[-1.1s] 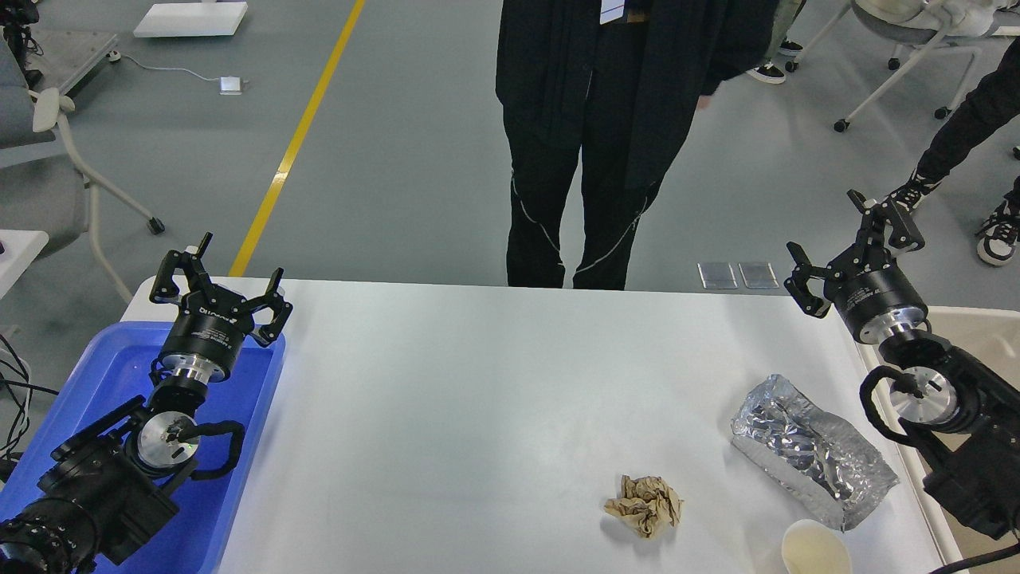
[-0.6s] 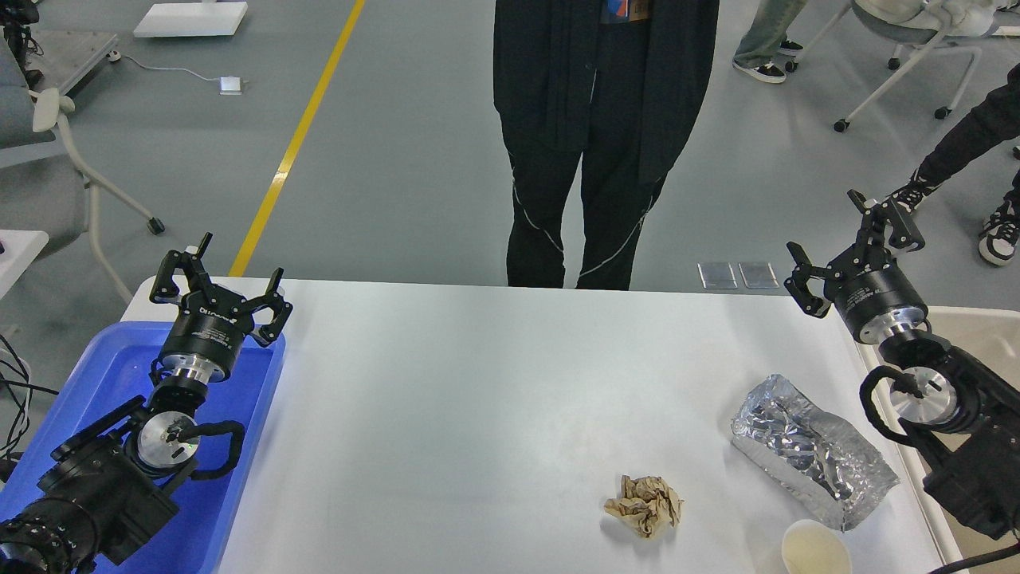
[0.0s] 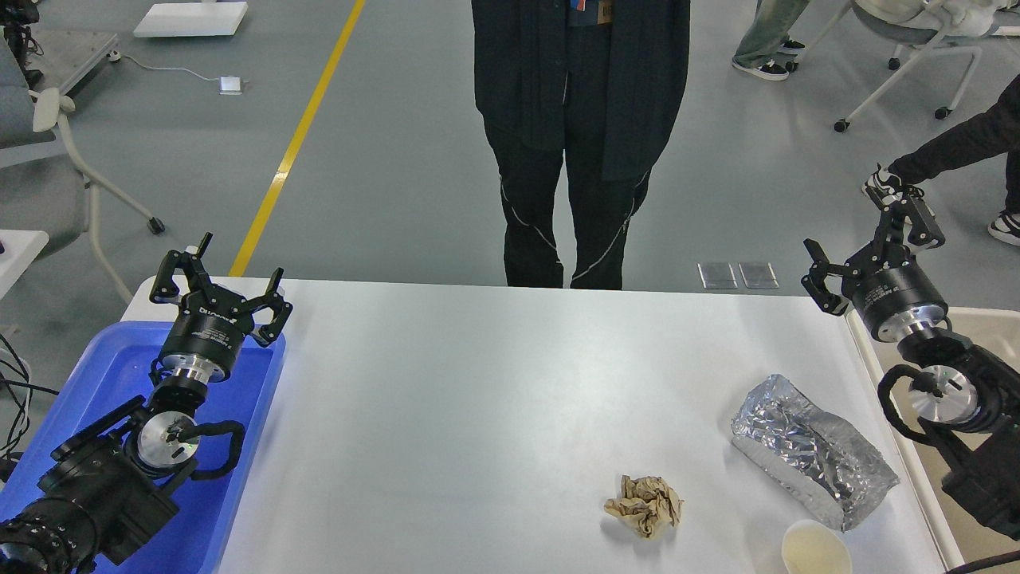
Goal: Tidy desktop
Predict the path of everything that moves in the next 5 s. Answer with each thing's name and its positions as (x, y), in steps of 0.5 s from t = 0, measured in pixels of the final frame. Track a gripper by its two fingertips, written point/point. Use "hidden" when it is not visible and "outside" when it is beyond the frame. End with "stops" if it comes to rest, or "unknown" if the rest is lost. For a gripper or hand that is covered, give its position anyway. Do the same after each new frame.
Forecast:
robot's right gripper: (878, 187)/(820, 232) (884, 187)/(827, 233) (884, 171)/(826, 217) (926, 160)/(877, 215) (856, 210)/(881, 252) (767, 392)/(807, 375) (771, 522)/(804, 485) (783, 545)/(816, 509) (793, 552)/(827, 520) (792, 538)/(795, 536) (792, 545)/(792, 545)

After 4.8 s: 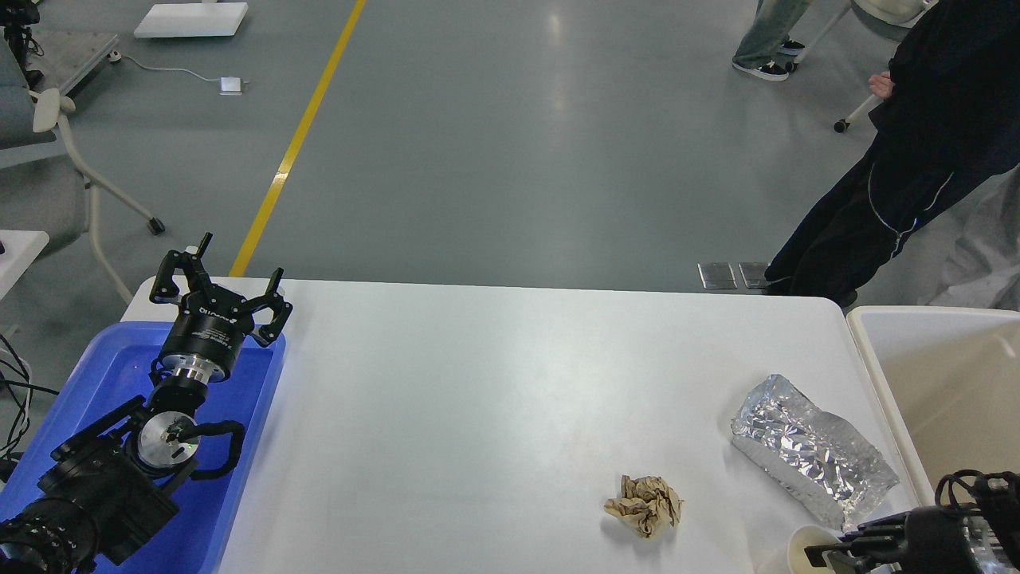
white paper cup: (808, 555) (779, 493) (767, 347) (886, 167) (963, 115) hidden (1009, 387) (1004, 413) hidden hidden hidden
robot's right gripper: (795, 545)/(795, 545) (774, 492)/(774, 492) (773, 277)/(773, 277) (891, 101)/(891, 101) outside outside outside outside outside outside (997, 139)/(957, 203)

